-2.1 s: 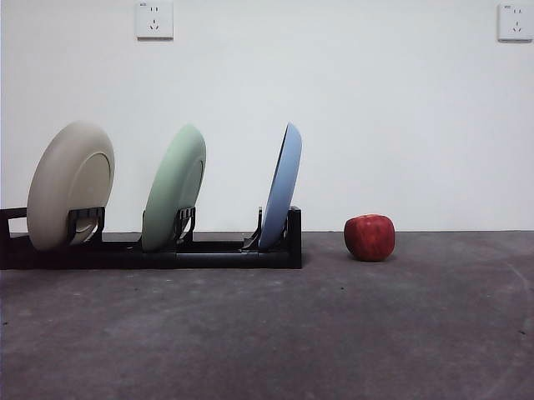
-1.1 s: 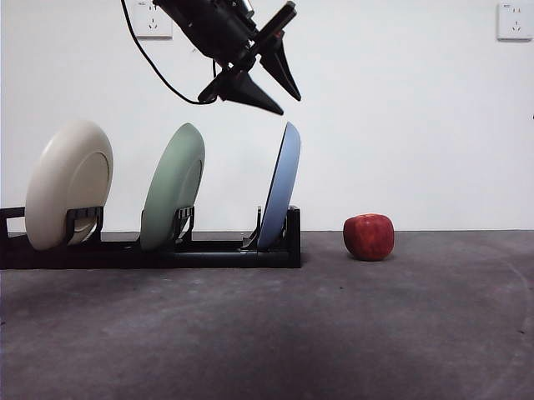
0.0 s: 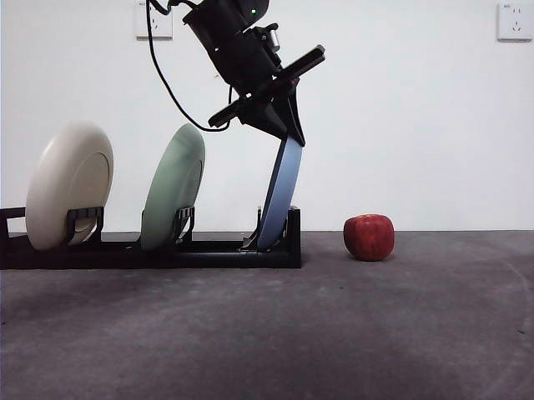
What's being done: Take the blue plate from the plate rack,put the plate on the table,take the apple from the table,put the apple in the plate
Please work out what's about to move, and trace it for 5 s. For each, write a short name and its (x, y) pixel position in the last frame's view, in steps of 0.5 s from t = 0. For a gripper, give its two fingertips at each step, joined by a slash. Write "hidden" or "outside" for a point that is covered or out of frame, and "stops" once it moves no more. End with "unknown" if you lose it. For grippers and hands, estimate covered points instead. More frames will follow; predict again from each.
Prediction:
blue plate: (279, 187) (277, 148) (275, 71) (276, 112) (224, 247) (220, 291) (224, 317) stops
left gripper: (290, 143)/(304, 147) (287, 93)/(301, 96) (290, 1)/(302, 4) (307, 55)/(320, 64) (261, 239)/(270, 251) (248, 291)/(262, 310) (229, 248)/(253, 276) (227, 62)/(237, 63) outside outside outside
right gripper: outside outside outside outside outside outside outside (394, 119)/(465, 155) (348, 173)/(411, 189) (340, 231)/(396, 240) (350, 237)/(402, 239)

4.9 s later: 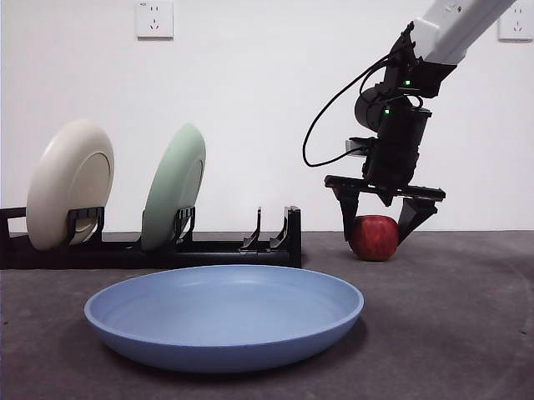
red apple: (373, 238) (365, 192) (325, 143) (291, 187) (246, 251) (243, 271) (239, 276) stops
right gripper: (347, 242)/(396, 246) (335, 200)/(392, 199) (290, 148)/(357, 152) (248, 190)/(329, 198) (198, 258)/(288, 256) (195, 255)/(289, 259) (195, 194)/(296, 209) outside outside outside outside

